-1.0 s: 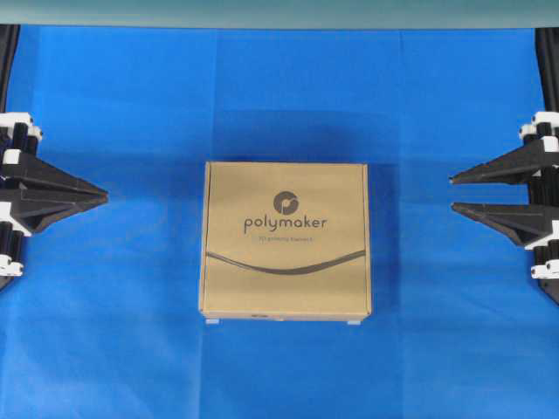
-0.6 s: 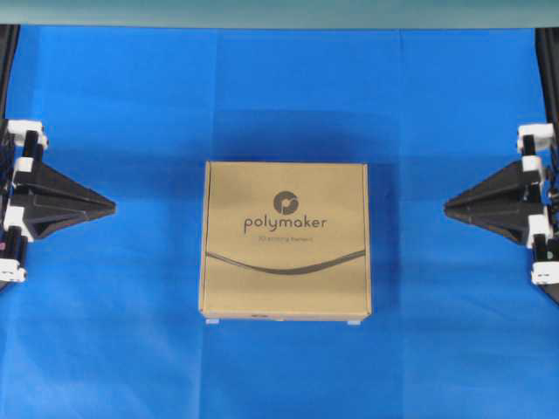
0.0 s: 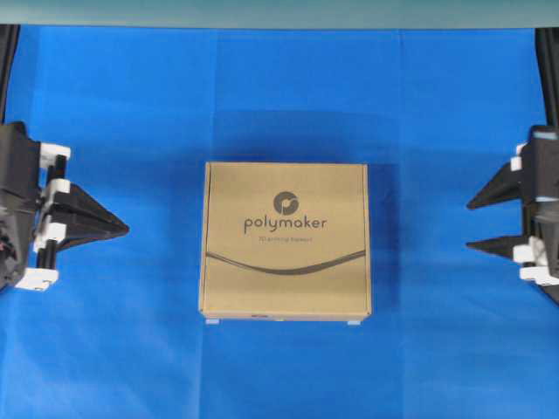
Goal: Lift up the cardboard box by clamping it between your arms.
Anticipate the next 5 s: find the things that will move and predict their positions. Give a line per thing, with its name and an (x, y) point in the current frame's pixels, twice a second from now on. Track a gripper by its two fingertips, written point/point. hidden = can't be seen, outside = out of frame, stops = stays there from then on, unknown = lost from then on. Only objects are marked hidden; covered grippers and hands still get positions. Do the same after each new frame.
brown Polymaker cardboard box: (286, 240) (286, 240) (286, 240) (285, 240) (282, 240) (283, 240) (281, 236) (287, 227) (294, 209) (297, 197) (297, 199)
left gripper: (128, 228)/(128, 231) (137, 212)/(138, 258) (161, 212)/(163, 256) (190, 210)/(189, 254) (201, 210)/(200, 253) (205, 209)/(203, 253) (200, 202)/(197, 248) (197, 188)/(194, 240) (189, 163)/(186, 223) (182, 141)/(178, 206) (184, 143)/(181, 207)
right gripper: (466, 206)/(466, 244) (458, 204)/(456, 244) (441, 209)/(438, 250) (399, 211)/(399, 252) (367, 212)/(368, 255) (363, 212)/(364, 255) (363, 206)/(365, 250) (380, 191)/(382, 241) (402, 163)/(405, 221) (413, 147)/(417, 211) (412, 149)/(415, 213)

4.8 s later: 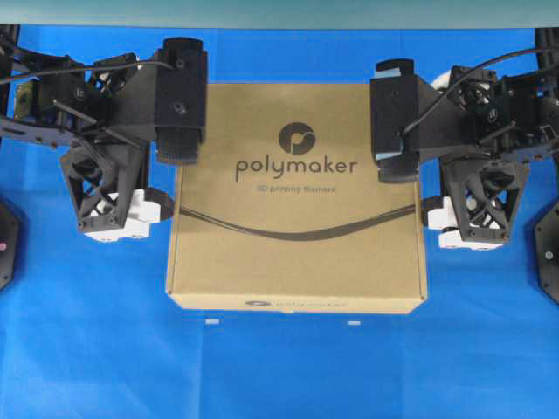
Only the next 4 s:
brown Polymaker cardboard box: (297, 197) (299, 202) (296, 216) (294, 230) (291, 236) stops
left gripper: (182, 141)/(178, 206) (190, 146)/(187, 209) (199, 168)/(196, 225) (207, 190)/(204, 241) (210, 199)/(207, 247) (210, 206)/(208, 251) (202, 201)/(200, 245) (174, 195)/(172, 241) (168, 189)/(169, 236)
right gripper: (413, 147)/(417, 211) (410, 155)/(411, 216) (396, 175)/(398, 230) (382, 195)/(384, 245) (376, 205)/(376, 251) (368, 210)/(369, 254) (379, 209)/(378, 251) (407, 206)/(405, 248) (425, 197)/(422, 237)

